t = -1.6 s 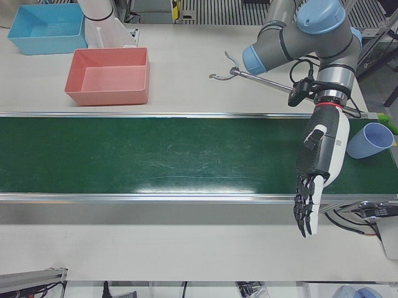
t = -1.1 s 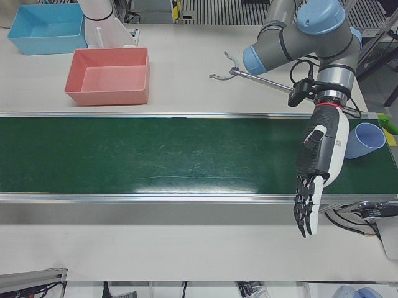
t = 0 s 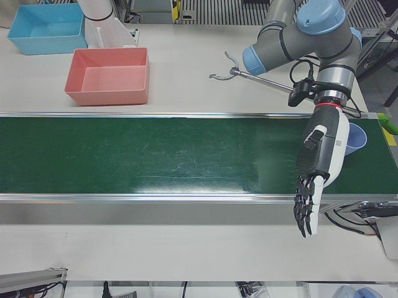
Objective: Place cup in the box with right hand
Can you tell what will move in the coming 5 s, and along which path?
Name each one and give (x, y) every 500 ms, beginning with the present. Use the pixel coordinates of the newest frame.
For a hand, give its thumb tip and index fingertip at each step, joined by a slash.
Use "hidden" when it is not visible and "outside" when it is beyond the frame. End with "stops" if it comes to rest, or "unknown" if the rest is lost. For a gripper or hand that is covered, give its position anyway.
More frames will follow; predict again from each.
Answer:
blue plastic cup: (346, 140) hidden hidden hidden (312, 140) (304, 140) (296, 140) (289, 140) (281, 140) (273, 140) (264, 139)
metal reacher tool with green handle: (305, 95) (305, 95) (305, 95) (336, 113) (394, 145) hidden hidden hidden hidden hidden hidden

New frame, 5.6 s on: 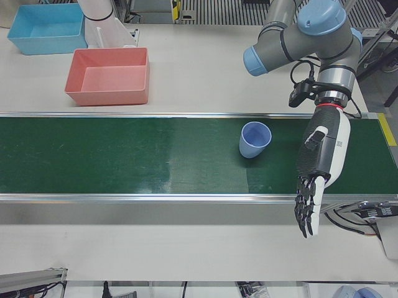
blue plastic cup: (255, 139) (247, 139) (238, 139) (230, 139) (221, 139) (213, 139) (205, 139) (196, 138) (188, 138) (179, 138) (170, 138)

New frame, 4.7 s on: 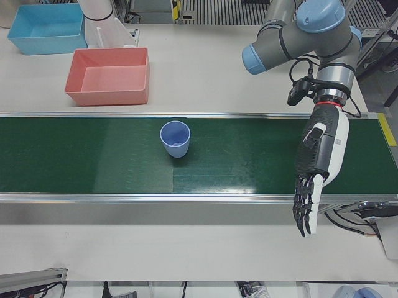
blue plastic cup: (175, 138) (167, 138) (158, 138) (149, 138) (141, 138) (133, 138) (124, 138) (116, 138) (107, 138) (99, 138) (91, 138)

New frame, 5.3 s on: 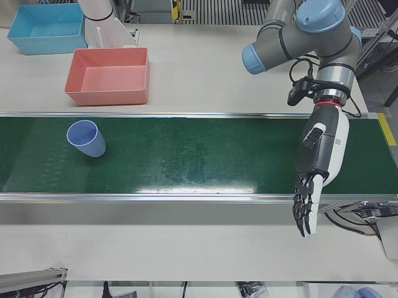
blue plastic cup: (86, 138) (78, 138) (70, 138) (62, 138) (54, 138) (46, 138) (38, 138) (30, 138) (23, 138) (15, 138) (8, 138)

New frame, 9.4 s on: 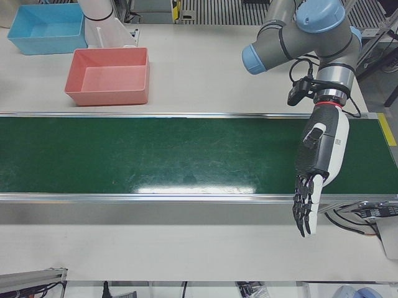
blue plastic cup: hidden hidden hidden hidden hidden hidden hidden hidden (30, 61) (45, 61) (59, 61)
left robot hand: outside outside outside outside outside outside outside outside (24, 55)/(50, 61) (39, 54)/(64, 61) (53, 54)/(77, 61)

